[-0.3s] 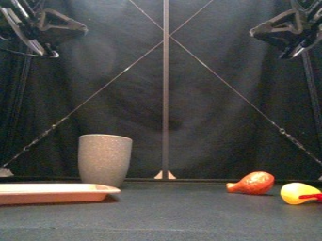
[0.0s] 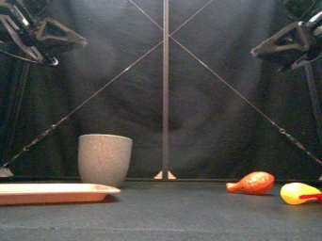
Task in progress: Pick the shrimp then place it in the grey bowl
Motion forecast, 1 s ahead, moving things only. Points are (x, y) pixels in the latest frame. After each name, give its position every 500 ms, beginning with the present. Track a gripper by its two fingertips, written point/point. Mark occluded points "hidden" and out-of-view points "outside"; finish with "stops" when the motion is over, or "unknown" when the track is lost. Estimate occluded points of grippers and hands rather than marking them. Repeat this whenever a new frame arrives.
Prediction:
right gripper: (252, 51)/(254, 55) (241, 65)/(244, 69) (246, 98)/(249, 102)

